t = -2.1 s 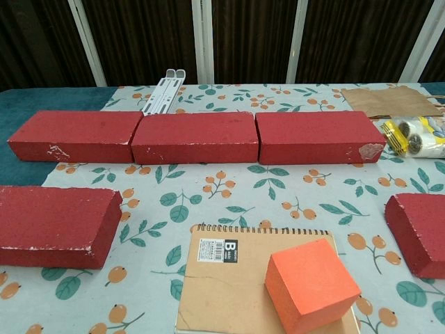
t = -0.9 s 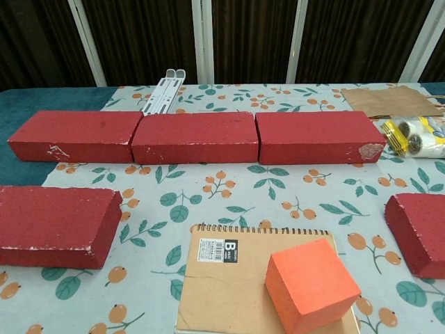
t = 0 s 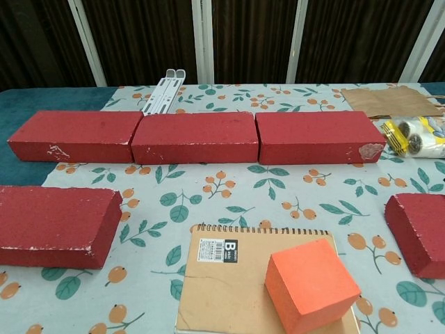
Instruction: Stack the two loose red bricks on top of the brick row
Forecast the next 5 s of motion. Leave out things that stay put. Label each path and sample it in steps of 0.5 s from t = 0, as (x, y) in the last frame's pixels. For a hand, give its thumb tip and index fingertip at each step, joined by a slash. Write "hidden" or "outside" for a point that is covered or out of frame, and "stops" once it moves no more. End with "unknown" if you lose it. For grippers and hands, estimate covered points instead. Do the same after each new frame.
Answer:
red brick: (426, 234) (425, 232) (424, 231) (424, 221) (420, 167) (386, 83) (328, 68) (293, 89) (280, 102) (271, 110) (268, 114)
right robot hand: outside (444, 263)/(429, 184) (444, 263)/(424, 186) (444, 253)/(424, 181) (444, 196)/(416, 131) (398, 106)/(360, 52) (312, 81)/(282, 43) (275, 103)/(248, 68) (264, 115)/(241, 81) (255, 123)/(234, 88) (252, 127)/(232, 93)

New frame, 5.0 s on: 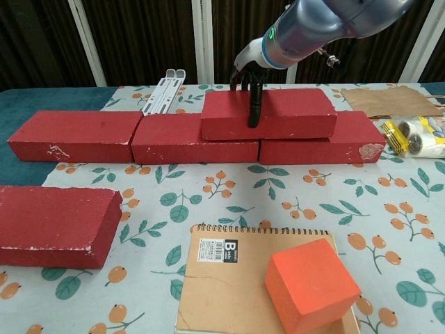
right robot hand: (252, 127)/(232, 93) (251, 129)/(230, 93) (250, 129)/(227, 89) (254, 121)/(230, 80) (267, 101)/(238, 58) outside outside outside outside outside outside
left robot hand: outside outside outside outside outside outside outside (0, 223)/(25, 148) (0, 247)/(54, 171) (0, 256)/(60, 180) (1, 254)/(66, 182)

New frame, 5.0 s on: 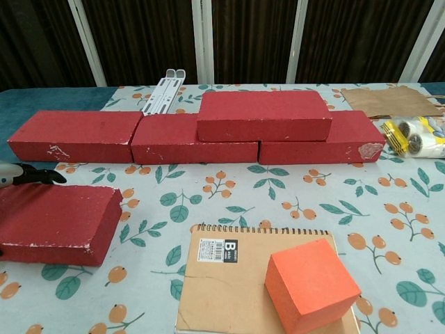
red brick: (50, 223) (58, 177) (70, 104) (108, 98) (124, 104) (127, 108) (128, 112) (130, 112) (132, 113) (133, 114) (136, 116)
left robot hand: (1, 254)/(66, 182) (21, 202)/(77, 144) (51, 123)/(97, 76) (96, 113)/(133, 73) (113, 119)/(143, 81) (115, 124)/(146, 85) (117, 127)/(148, 88) (119, 127)/(150, 88) (122, 128)/(153, 89) (124, 129)/(154, 90) (126, 129)/(156, 90)

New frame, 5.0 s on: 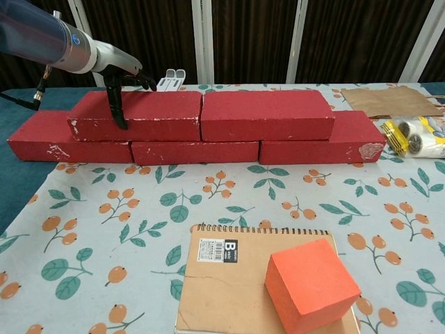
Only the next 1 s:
left robot hand: (126, 129)/(156, 90) (127, 129)/(157, 90) (100, 99)/(136, 48)

